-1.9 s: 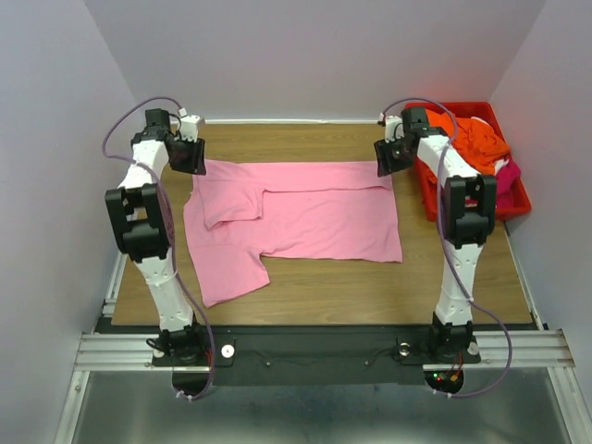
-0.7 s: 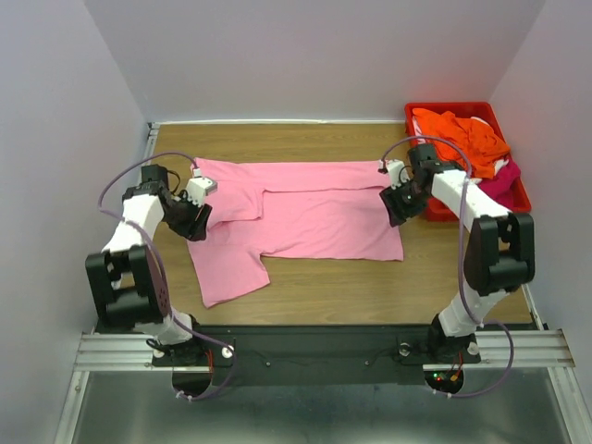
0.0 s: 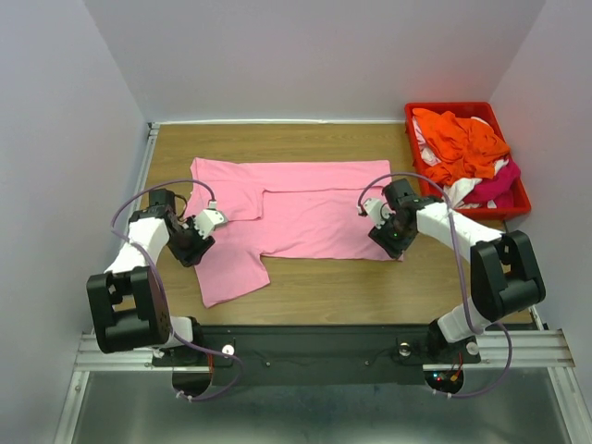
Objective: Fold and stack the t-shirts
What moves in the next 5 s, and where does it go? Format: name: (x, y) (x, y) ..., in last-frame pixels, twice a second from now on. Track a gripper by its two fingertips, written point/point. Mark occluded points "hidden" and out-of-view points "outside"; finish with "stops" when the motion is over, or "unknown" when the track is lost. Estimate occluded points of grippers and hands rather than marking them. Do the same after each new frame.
robot's left gripper: (192, 251)/(199, 262) (192, 248)/(200, 259) (193, 252)/(200, 262) (194, 255)/(199, 263) (194, 254)/(199, 263) (196, 261)/(201, 270) (197, 263)/(202, 272) (198, 267)/(199, 268) (198, 272)/(198, 272) (198, 264)/(198, 264) (196, 247)/(196, 247)
robot's right gripper: (391, 256)/(398, 246) (393, 261)/(398, 254) (397, 256)/(398, 255) (397, 256)/(401, 250) (395, 259)/(399, 253) (397, 258)/(397, 258) (397, 258)/(397, 258) (397, 258)/(397, 258) (404, 257)/(404, 257) (405, 254)/(405, 254) (408, 239)/(408, 239)

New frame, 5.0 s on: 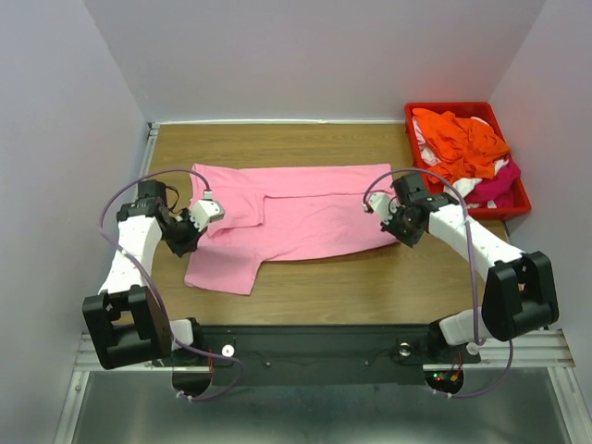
pink t-shirt: (281, 220) (284, 209) (285, 201) (286, 199) (286, 199) (286, 199) (286, 199) (286, 199) (294, 204) stops
robot's left gripper: (196, 248)/(196, 248) (195, 224)/(195, 224) (198, 202)/(198, 202) (200, 195)/(200, 195) (199, 194)/(205, 199) (179, 208)/(188, 211) (181, 224)/(191, 226) (188, 229)/(188, 229) (185, 252)/(185, 252) (179, 227)/(186, 228) (188, 220)/(194, 220)
robot's right gripper: (408, 240)/(408, 240) (405, 216)/(405, 216) (398, 195)/(398, 195) (395, 189)/(395, 189) (390, 197)/(399, 184) (390, 193)/(399, 184) (391, 213)/(403, 206) (395, 220)/(395, 220) (406, 234)/(406, 234) stops

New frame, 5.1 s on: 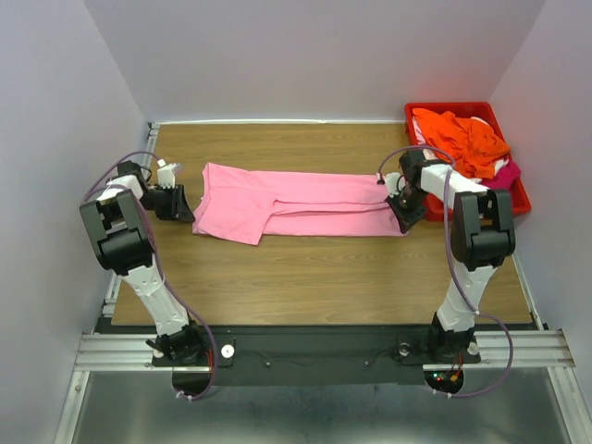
robot's left gripper: (189, 219)/(195, 219) (189, 223)/(193, 224) (193, 221)/(197, 222) (194, 226)/(194, 226) (185, 242)/(191, 243) (183, 241)/(190, 245) (195, 252)/(201, 256) (193, 243)/(200, 248) (192, 239)/(198, 245) (200, 232)/(207, 240) (201, 223)/(211, 234)
robot's right gripper: (407, 231)/(407, 231) (407, 230)/(407, 230) (407, 230)/(407, 230) (407, 230)/(407, 230) (406, 236)/(413, 230) (382, 214)/(391, 209) (292, 257)/(300, 253) (257, 260)/(266, 258) (254, 258)/(254, 258) (247, 226)/(247, 226) (248, 212)/(248, 212)

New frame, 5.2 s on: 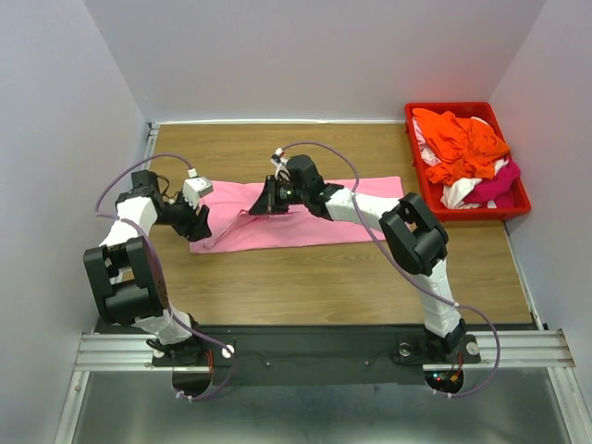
robot's left gripper: (202, 223)/(212, 234) (207, 224)/(219, 236) (208, 221)/(209, 221) (207, 196)/(207, 196) (208, 193)/(213, 197) (191, 177)/(199, 181) (215, 212)/(222, 215) (214, 218)/(220, 220) (209, 204)/(214, 206) (202, 152)/(210, 154) (215, 184)/(221, 185)
robot's right gripper: (249, 213)/(249, 213) (246, 206)/(246, 206) (250, 203)/(250, 203) (255, 199)/(255, 199) (259, 195)/(261, 196) (291, 179)/(296, 180) (363, 218)/(365, 218) (385, 210)/(385, 210) (385, 214)/(386, 214) (356, 234)/(357, 234) (365, 226)/(366, 226)

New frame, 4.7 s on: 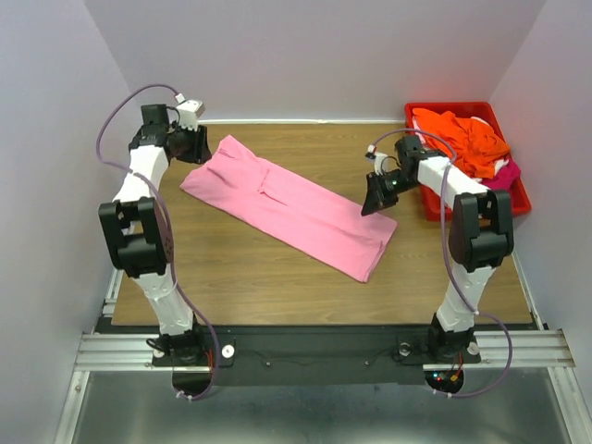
pink t-shirt: (290, 208) (291, 212) (289, 217) (288, 218) (288, 220) (288, 219) (288, 218) (292, 214) (292, 206) stops
robot's left gripper: (202, 154)/(212, 157) (215, 193)/(220, 193) (230, 153)/(235, 154) (233, 147)/(241, 149) (243, 170)/(249, 172) (260, 157)/(268, 160) (261, 151)/(270, 154) (264, 173)/(271, 175) (265, 163)/(273, 164) (234, 125)/(257, 139) (224, 172)/(242, 197)
robot's right gripper: (361, 216)/(362, 215) (365, 233)/(365, 233) (338, 272)/(339, 272) (328, 236)/(330, 235) (322, 271)/(322, 271) (322, 207)/(323, 207) (317, 163)/(318, 162) (321, 155)/(323, 155) (316, 149)/(329, 148) (329, 123)/(352, 107) (332, 238)/(341, 210)

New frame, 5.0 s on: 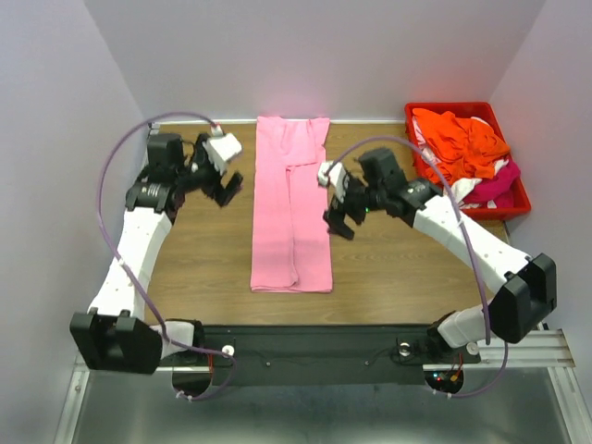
pink t-shirt: (291, 205) (291, 205) (291, 205) (291, 205) (292, 205) (292, 202) (292, 191) (292, 184) (292, 177) stops
robot's left gripper: (224, 163)/(243, 188) (240, 266)/(242, 283) (255, 280)/(252, 296) (258, 280)/(254, 295) (256, 284)/(256, 284) (258, 275)/(258, 275) (258, 247)/(258, 247) (259, 212)/(259, 212) (260, 189)/(260, 189) (262, 182)/(262, 182) (265, 176)/(265, 177)
robot's right gripper: (328, 229)/(338, 200) (343, 276)/(346, 255) (329, 297)/(328, 282) (325, 292)/(325, 283) (324, 285)/(324, 285) (329, 278)/(329, 278) (328, 238)/(328, 238) (324, 212)/(324, 212) (321, 189)/(321, 189) (321, 184)/(321, 184) (324, 181)/(324, 181)

